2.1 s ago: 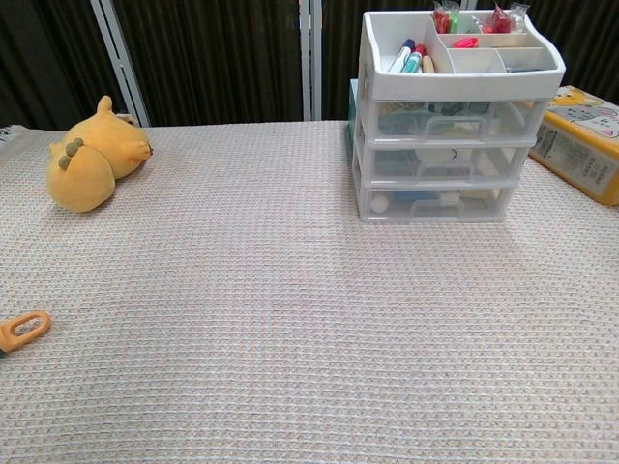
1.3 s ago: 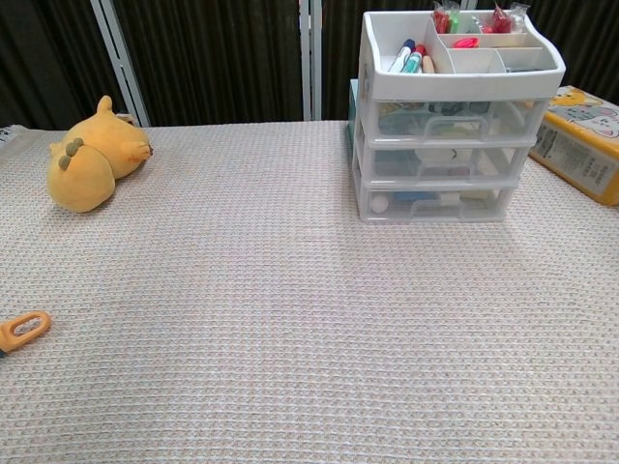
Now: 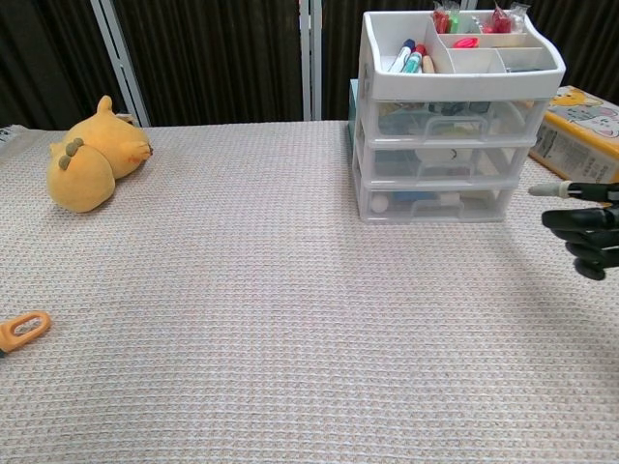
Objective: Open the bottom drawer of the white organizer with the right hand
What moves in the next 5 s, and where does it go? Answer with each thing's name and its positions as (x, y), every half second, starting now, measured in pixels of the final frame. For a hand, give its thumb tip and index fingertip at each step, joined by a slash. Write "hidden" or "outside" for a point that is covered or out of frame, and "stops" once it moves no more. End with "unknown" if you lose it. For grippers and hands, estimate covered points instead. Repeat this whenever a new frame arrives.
black and silver robot hand: (530, 190)/(544, 218) (455, 215)/(466, 208) (434, 219)/(444, 208) (425, 217)/(431, 204) (422, 214)/(429, 198) (420, 213)/(429, 194) (420, 213)/(430, 194) (417, 220)/(429, 204) (411, 228)/(427, 218) (447, 196)/(453, 217) (457, 187)/(456, 219)

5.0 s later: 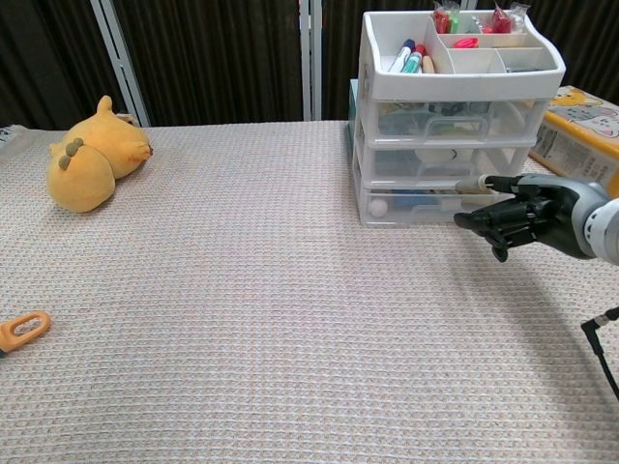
clear plastic drawer: (429, 190) (429, 190) (429, 191) (432, 200) (433, 219) (440, 239) (445, 246) stops
small white box with barcode: (449, 198) (449, 198) (449, 198) (449, 204) (451, 223) (457, 241) (459, 246) stops
blue packet: (413, 198) (413, 198) (413, 198) (413, 205) (412, 223) (415, 241) (417, 246) stops
small white ball: (378, 207) (378, 207) (378, 209) (379, 219) (376, 238) (383, 260) (386, 268) (383, 268) stops
yellow eraser: (477, 197) (477, 197) (477, 197) (479, 207) (483, 228) (491, 246) (495, 251) stops
black and silver robot hand: (457, 187)/(456, 219) (455, 190)/(455, 220) (448, 198)/(450, 220) (441, 215)/(445, 233) (435, 237)/(444, 256) (441, 259)/(453, 280) (442, 258)/(454, 294) (447, 225)/(458, 283) (463, 199)/(475, 256) (475, 192)/(489, 238) (460, 209)/(474, 253)

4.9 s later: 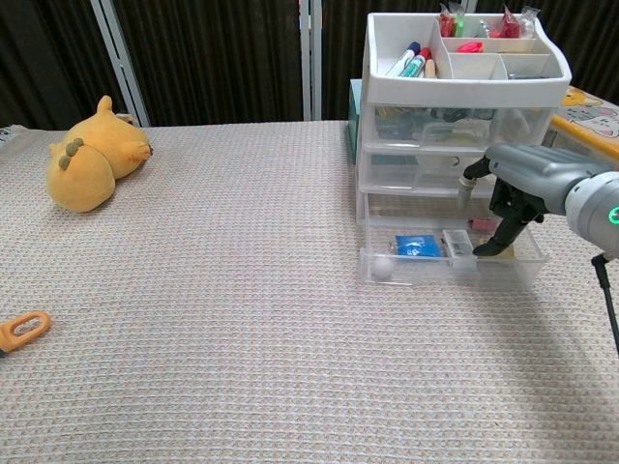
black and silver robot hand: (461, 208)/(475, 251) (455, 214)/(470, 258) (452, 223)/(468, 262) (452, 206)/(475, 256) (437, 206)/(480, 254) (436, 202)/(485, 250) (435, 208)/(481, 258) (432, 220)/(479, 265) (435, 226)/(480, 266) (440, 234)/(478, 265) (443, 240)/(474, 265)

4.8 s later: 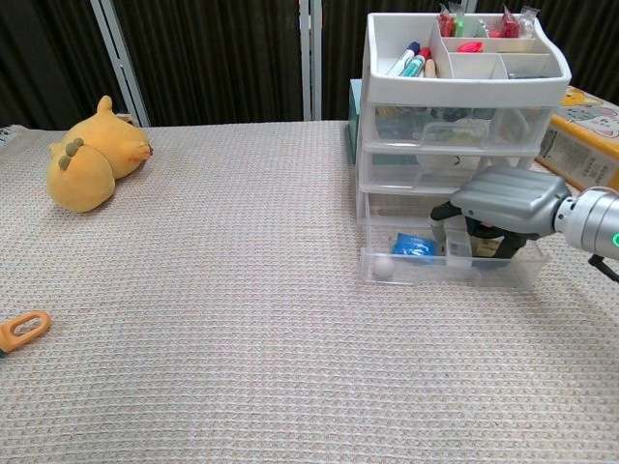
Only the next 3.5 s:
small white box with barcode: (458, 249) (463, 250) (468, 252) (467, 249) (466, 241) (467, 226) (503, 185) (603, 180)
black and silver robot hand: (440, 242)/(473, 265) (448, 238)/(476, 265) (453, 237)/(478, 265) (455, 233)/(478, 263) (456, 227)/(475, 257) (458, 212)/(476, 244) (494, 165)/(511, 203) (617, 141)/(617, 187)

